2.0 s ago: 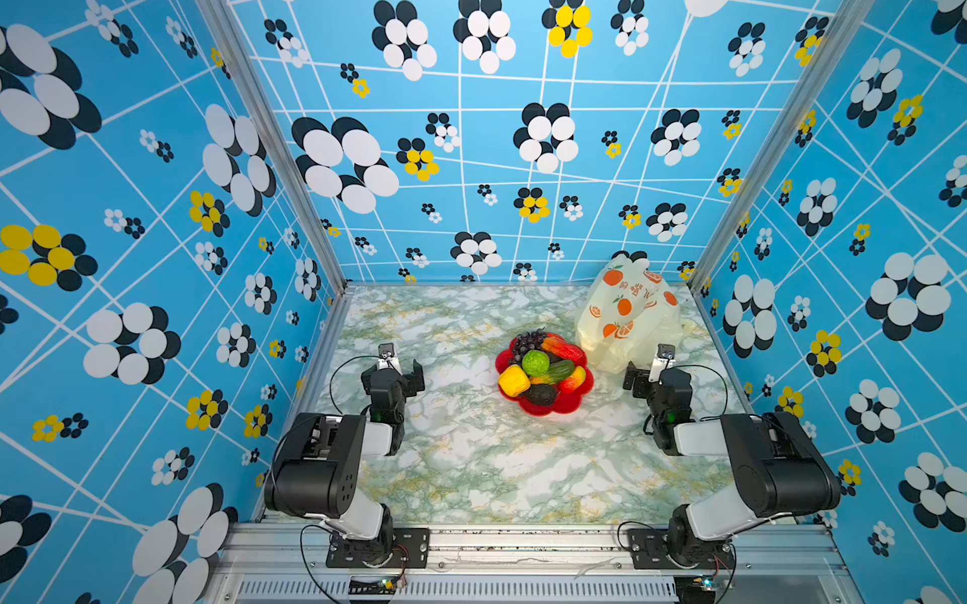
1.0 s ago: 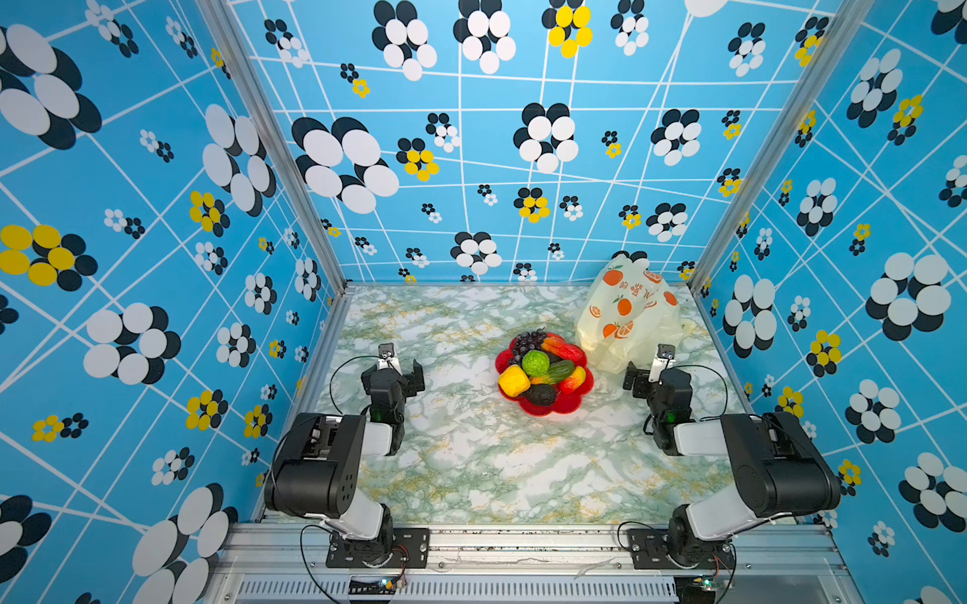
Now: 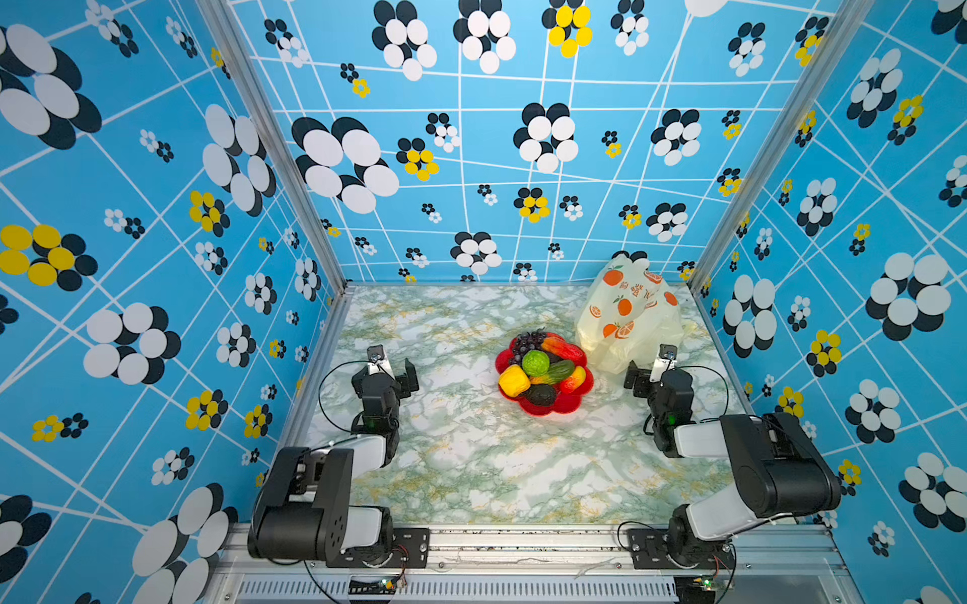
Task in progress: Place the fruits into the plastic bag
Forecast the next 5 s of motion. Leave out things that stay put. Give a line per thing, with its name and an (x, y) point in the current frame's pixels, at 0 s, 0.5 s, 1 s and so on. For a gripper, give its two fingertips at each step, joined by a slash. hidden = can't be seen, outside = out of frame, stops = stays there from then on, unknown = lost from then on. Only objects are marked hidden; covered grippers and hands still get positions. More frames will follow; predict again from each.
robot's left gripper: (367, 366)/(404, 359) (347, 371)/(385, 355) (340, 363)/(379, 343) (381, 350)/(415, 335) (437, 351)/(468, 342) (465, 361)/(495, 353) (471, 367)/(499, 357) (471, 374)/(499, 363) stops
robot's right gripper: (633, 361)/(670, 366) (654, 344)/(693, 354) (664, 321)/(705, 336) (635, 337)/(666, 354) (619, 347)/(642, 363) (603, 370)/(619, 383) (579, 386)/(591, 395) (584, 391)/(598, 401) (589, 403)/(605, 416) (573, 402)/(588, 414) (569, 400)/(578, 407)

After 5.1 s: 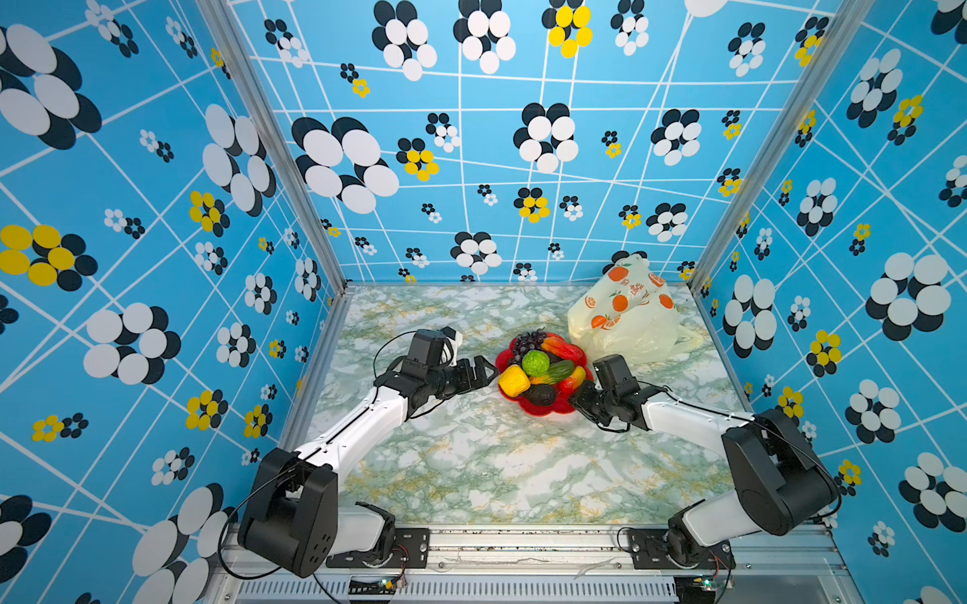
red plate of fruit: (544, 376) (542, 374) (532, 377) (518, 385) stops
robot's left gripper: (470, 379)/(497, 369) (469, 381)/(496, 371) (468, 383)/(495, 373) (466, 385)/(493, 374) (464, 386)/(492, 375) (463, 388)/(491, 377) (459, 387)/(488, 377) (455, 384)/(484, 375) (442, 387)/(471, 377) stops
robot's right gripper: (569, 400)/(577, 406) (568, 399)/(569, 400) (560, 399)/(561, 399) (551, 400)/(552, 400) (545, 393)/(558, 396) (548, 387)/(569, 390) (587, 357)/(622, 368) (642, 341)/(672, 365) (643, 306)/(672, 330) (625, 310)/(657, 329) (633, 342)/(637, 344)

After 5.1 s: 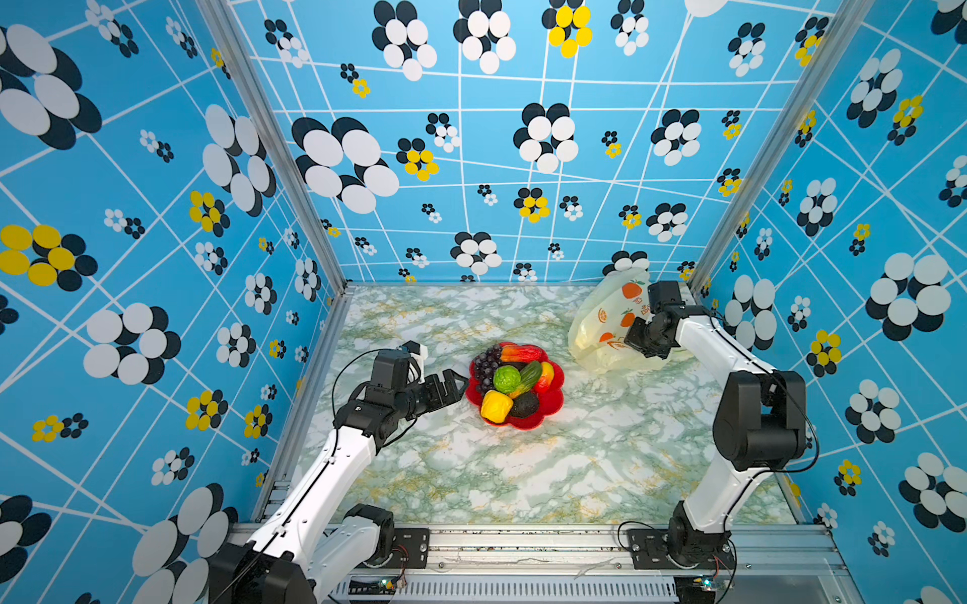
plastic bag with orange print: (618, 319) (613, 297) (572, 302) (560, 326) (568, 326) (570, 324) (571, 336) (579, 350) (591, 359) (605, 372) (616, 381)
robot's left gripper: (439, 391)/(468, 379) (439, 390)/(467, 377) (437, 367)/(461, 354) (440, 342)/(462, 331) (450, 375)/(467, 353) (467, 373)/(481, 354) (480, 334)/(480, 333) (536, 337)/(536, 337) (576, 298)/(576, 298) (637, 325)/(637, 325) (620, 406)/(620, 406)
robot's right gripper: (635, 345)/(636, 345) (614, 302)/(614, 302) (589, 343)/(590, 343) (603, 337)/(603, 337) (609, 331)/(610, 331) (614, 329)/(615, 329) (604, 347)/(650, 324) (650, 337)/(697, 341) (632, 319)/(677, 330) (676, 315)/(724, 332) (661, 322)/(704, 342)

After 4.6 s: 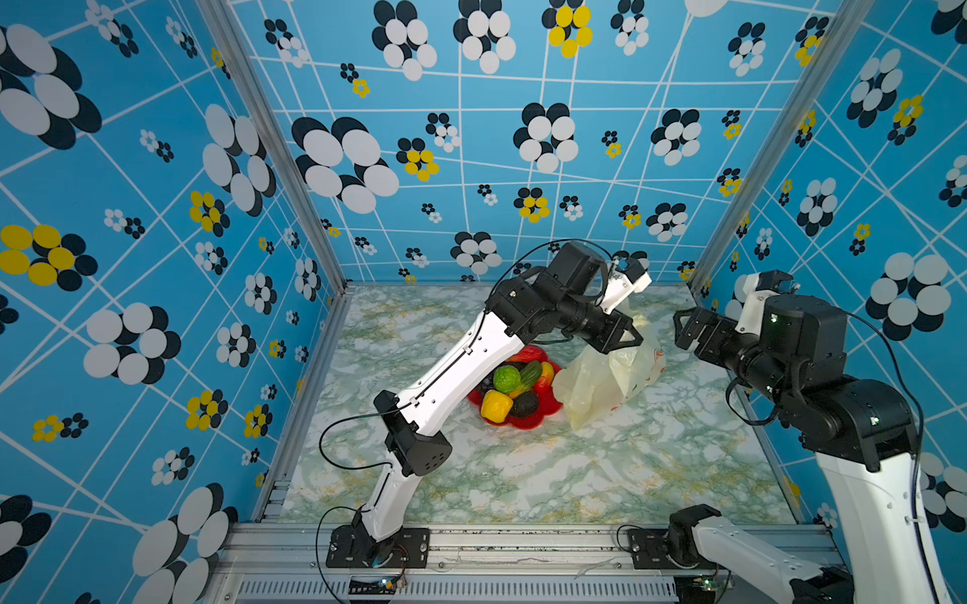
plastic bag with orange print: (607, 374) (618, 383) (626, 388) (628, 387) (621, 364) (604, 275) (578, 308) (598, 287) (607, 269) (548, 305) (504, 307)
robot's left gripper: (641, 341)/(641, 341) (617, 404)/(617, 404) (618, 398)/(618, 398) (611, 408)/(611, 408) (576, 379)/(577, 379) (550, 235)/(550, 235) (519, 293)/(519, 293) (526, 221)/(526, 221) (533, 295)/(533, 295) (502, 270)/(502, 270) (423, 280)/(424, 280)
robot's right gripper: (677, 315)/(725, 332) (649, 323)/(690, 341) (657, 333)/(692, 346) (655, 320)/(685, 329) (679, 314)/(680, 315) (644, 198)/(645, 198) (634, 310)/(634, 310) (654, 204)/(655, 204) (663, 275)/(664, 274) (615, 260)/(615, 260) (525, 217)/(526, 216)

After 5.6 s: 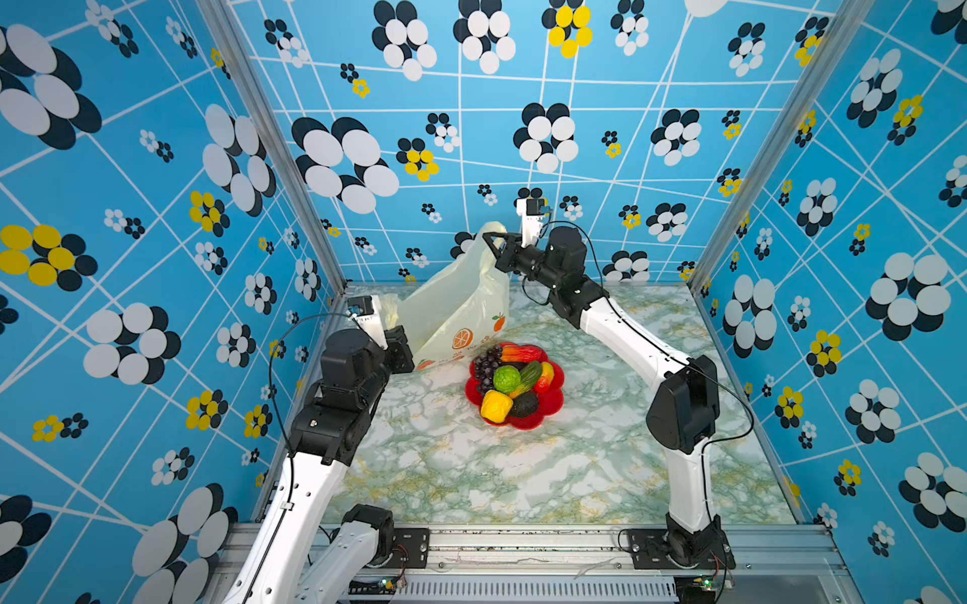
plastic bag with orange print: (450, 310) (438, 305) (435, 349) (429, 332) (428, 330) (430, 328) stops
robot's left gripper: (403, 327)/(403, 327) (381, 312)/(381, 312) (405, 353)/(405, 353) (410, 376)/(410, 376) (417, 381)/(418, 381) (421, 381)/(421, 381) (430, 378)/(430, 378) stops
robot's right gripper: (484, 234)/(485, 233) (450, 224)/(450, 224) (490, 294)/(490, 294) (460, 274)/(470, 272) (495, 315)/(521, 309) (555, 370)/(578, 374) (558, 393)/(570, 397) (555, 398)/(566, 401) stops

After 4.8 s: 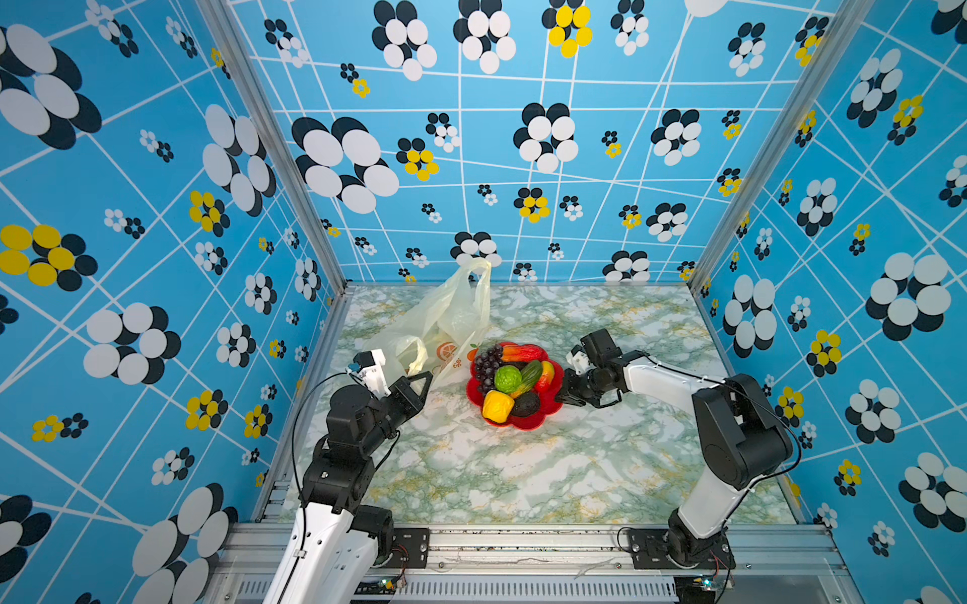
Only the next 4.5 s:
red plate of fruit: (517, 387) (533, 384) stops
robot's right gripper: (556, 399)/(556, 399) (572, 401)/(572, 401) (577, 403)/(580, 404) (574, 396)/(590, 403) (581, 383)/(600, 391) (583, 379)/(602, 386) (556, 371)/(576, 374) (525, 377)/(553, 375) (519, 382)/(552, 377) (513, 376)/(545, 371)

